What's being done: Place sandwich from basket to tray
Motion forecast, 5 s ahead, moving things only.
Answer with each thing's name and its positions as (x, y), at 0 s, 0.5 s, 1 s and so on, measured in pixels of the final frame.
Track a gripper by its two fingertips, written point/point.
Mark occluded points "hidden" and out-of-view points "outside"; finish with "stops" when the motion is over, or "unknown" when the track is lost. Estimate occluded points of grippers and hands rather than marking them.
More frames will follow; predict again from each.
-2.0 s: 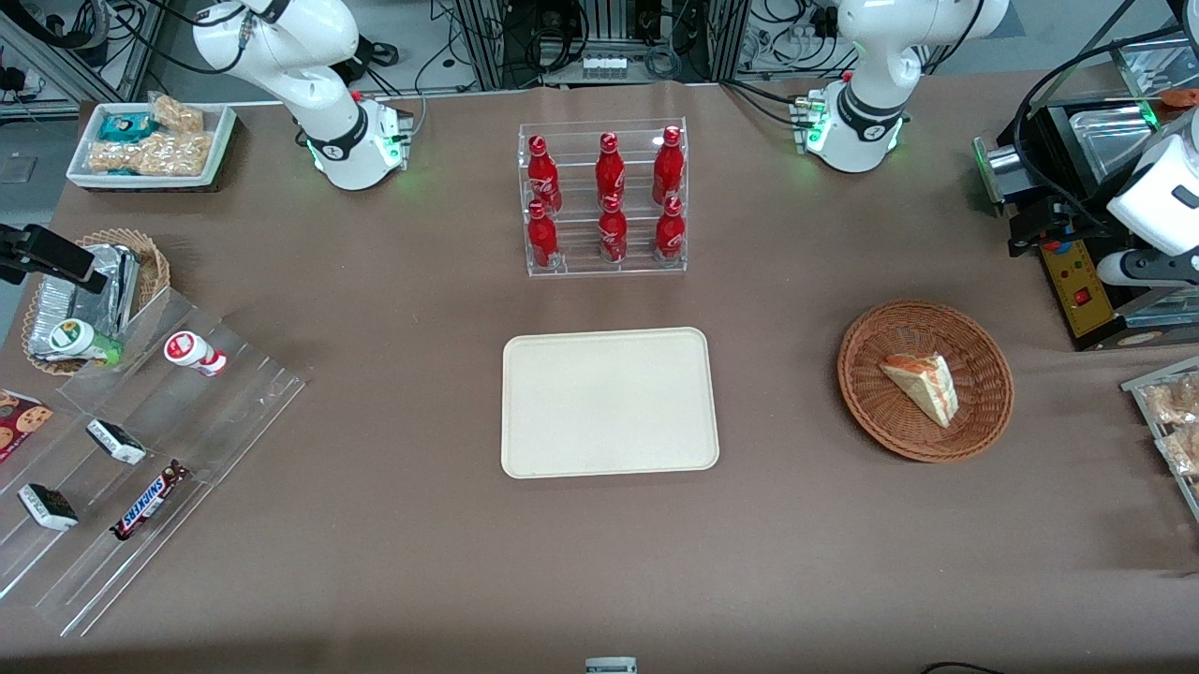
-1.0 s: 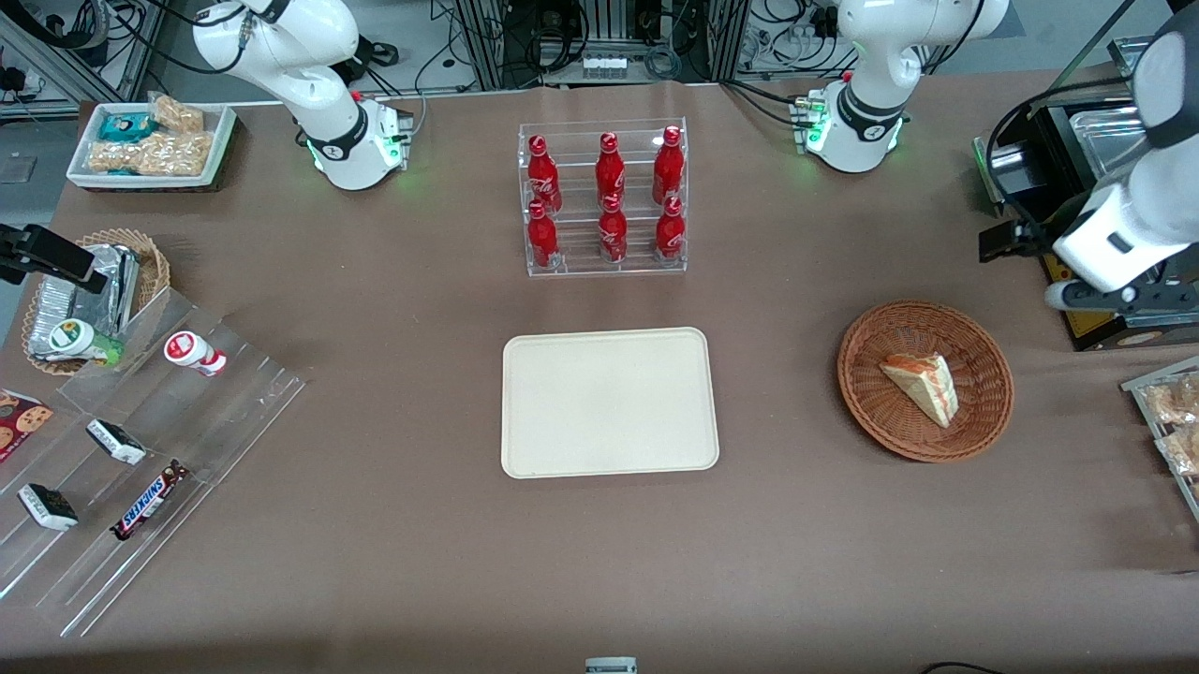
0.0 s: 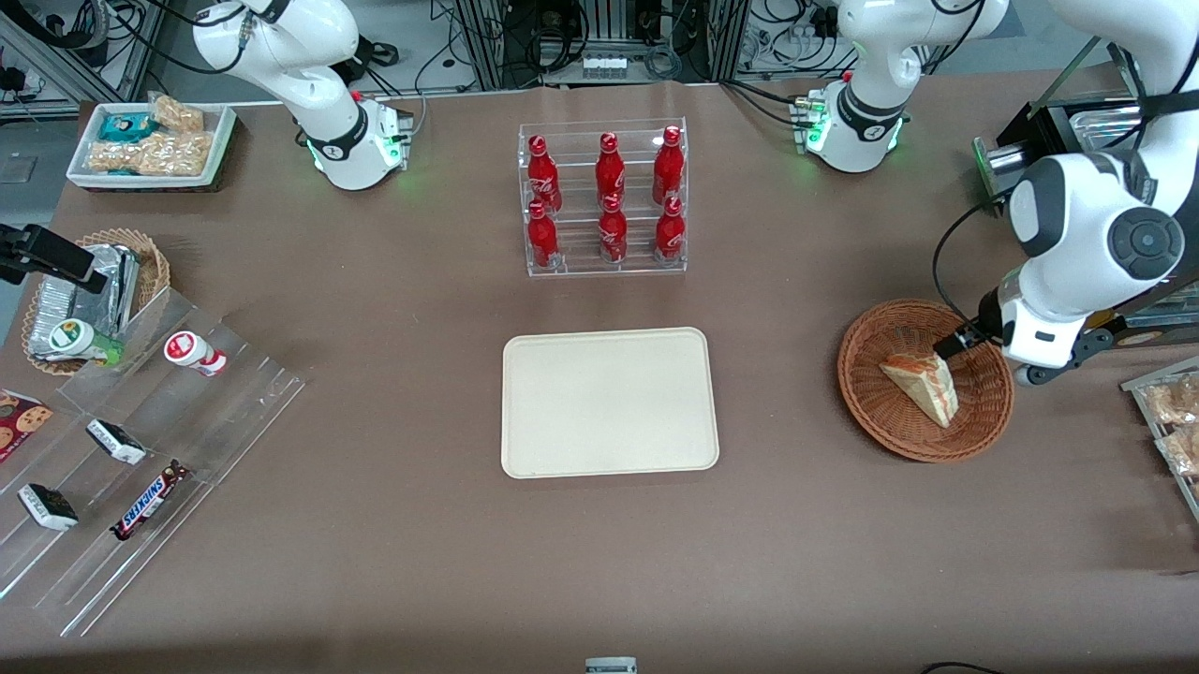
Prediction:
triangular sandwich: (924, 386) (924, 386) (918, 383) (880, 377) (774, 381) (680, 388) (642, 394) (604, 400) stops
gripper: (941, 351)/(986, 324) (931, 391)/(962, 355) (919, 390)/(933, 368) (902, 377)/(909, 369) (769, 364)/(776, 360) (656, 366)/(663, 364) (599, 377)/(607, 377) (596, 384)/(611, 383) (584, 398)/(636, 390) (686, 389)/(740, 368) (816, 365)/(878, 346)

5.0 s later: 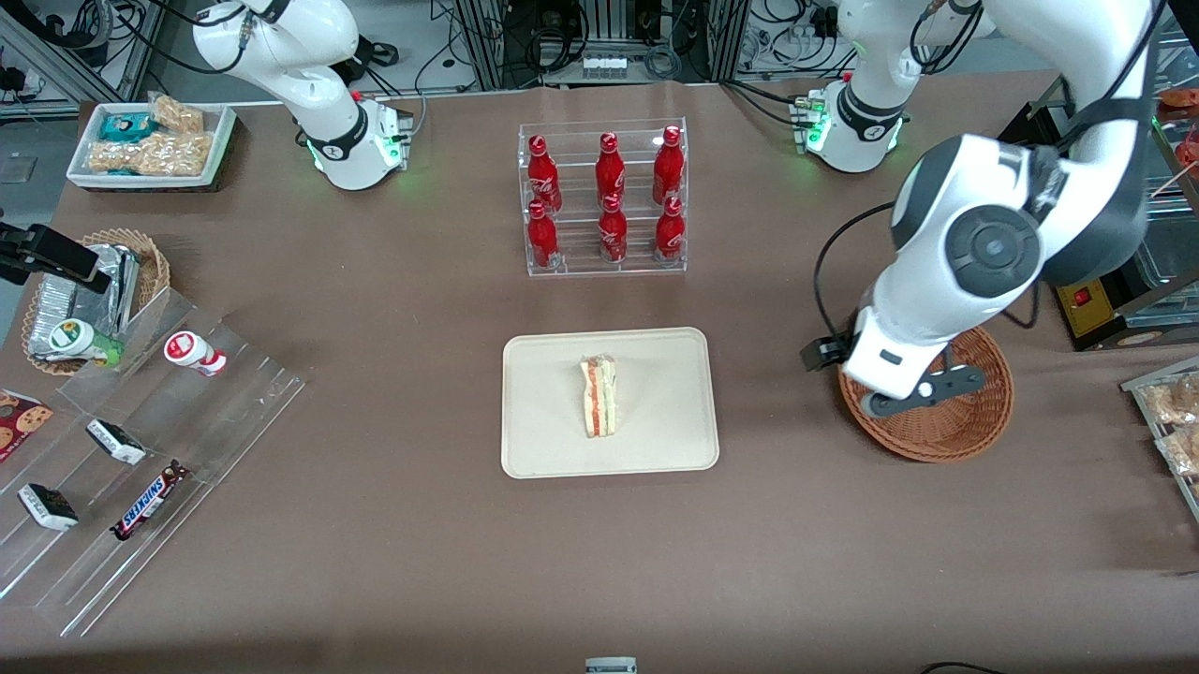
gripper: (819, 364)/(881, 345) (831, 360)/(893, 340) (909, 382)/(969, 352) (942, 385)/(1000, 350) (1025, 364)/(1094, 342) (1019, 306)/(1095, 298) (1002, 277)/(1076, 272) (1004, 275)/(1078, 270) (997, 274)/(1071, 270) (960, 274)/(1034, 276) (1029, 267)/(1105, 274)

